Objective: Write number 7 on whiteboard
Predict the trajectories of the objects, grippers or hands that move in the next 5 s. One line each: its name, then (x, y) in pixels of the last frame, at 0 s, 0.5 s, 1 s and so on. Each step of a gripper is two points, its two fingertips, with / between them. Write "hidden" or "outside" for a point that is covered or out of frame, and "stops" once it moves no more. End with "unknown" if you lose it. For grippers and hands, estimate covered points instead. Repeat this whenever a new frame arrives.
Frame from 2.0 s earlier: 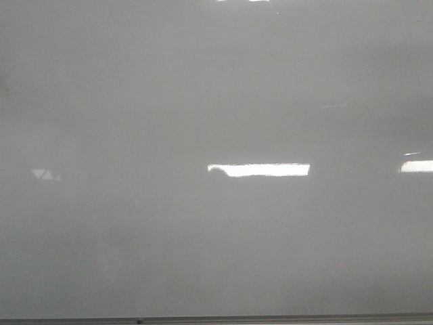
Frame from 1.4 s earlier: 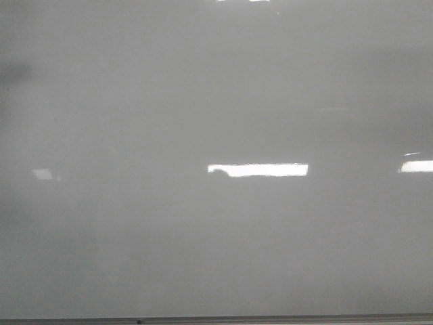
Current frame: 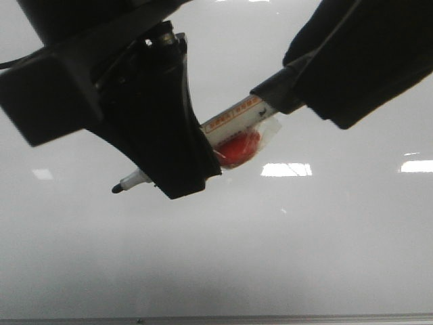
black-tipped marker with red attachment: (221, 128) (221, 128) (251, 124) (345, 89) (299, 6) (257, 20) (258, 54) (269, 94) (271, 104) (269, 84) (275, 78)
left gripper: (187, 192)/(207, 174) (188, 192)/(207, 174) (188, 192)/(208, 174) outside outside outside outside outside outside outside (223, 175)/(249, 141)
right gripper: (326, 115)/(292, 71) (279, 124)/(248, 88) (306, 119)/(275, 85) (394, 85)/(367, 60) (341, 10)/(329, 0) (283, 21)/(272, 10) (275, 59)/(268, 44) (283, 103)/(283, 88) (286, 117)/(287, 102) (308, 98)/(293, 75) (351, 92)/(313, 59)

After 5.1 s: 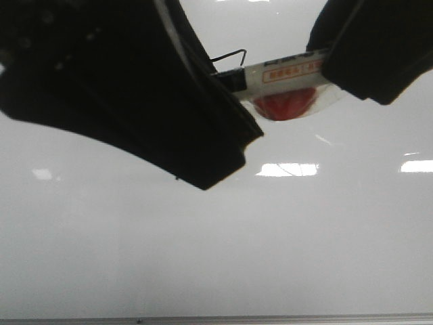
black-tipped marker with red attachment: (276, 77) (267, 75) (256, 73) hidden hidden hidden hidden hidden hidden hidden hidden
left gripper: (223, 175)/(249, 141) (216, 161)/(237, 134) (202, 140)/(221, 117) outside outside outside outside outside outside outside outside
right gripper: (359, 91)/(317, 56) (378, 83)/(337, 43) (402, 73)/(364, 26) outside outside outside outside outside outside outside outside

